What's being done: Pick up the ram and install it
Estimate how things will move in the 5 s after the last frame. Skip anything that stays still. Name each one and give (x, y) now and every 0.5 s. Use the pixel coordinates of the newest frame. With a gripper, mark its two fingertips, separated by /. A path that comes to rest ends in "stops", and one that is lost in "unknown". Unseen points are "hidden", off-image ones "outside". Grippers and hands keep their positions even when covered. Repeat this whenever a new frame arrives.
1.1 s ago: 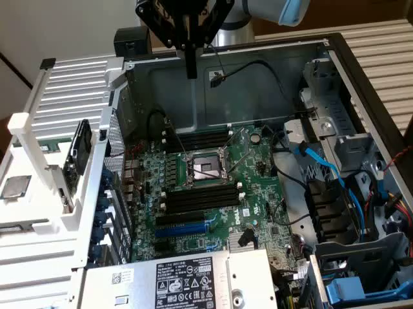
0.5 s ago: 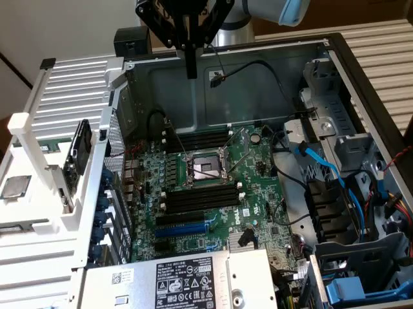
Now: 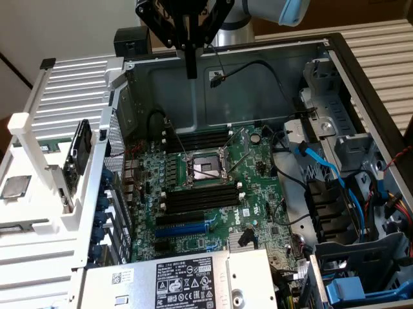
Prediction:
black two-finger gripper: (190, 78)/(195, 77) (186, 78)/(191, 78) (177, 80)/(183, 79) (163, 81)/(168, 81) (148, 83)/(153, 82) (133, 85)/(138, 84) (117, 86)/(122, 86) (102, 88)/(107, 88) (86, 90)/(91, 89) (71, 92)/(76, 91) (55, 94)/(60, 93)

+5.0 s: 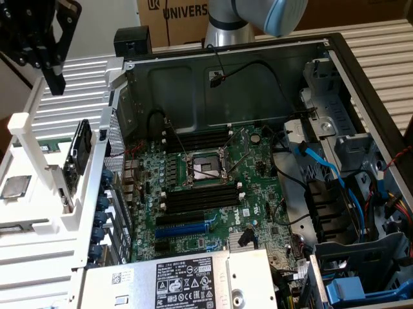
black two-finger gripper: (55, 94)/(60, 93) (39, 98)/(44, 97) (23, 102)/(28, 101) outside outside outside outside outside outside outside outside

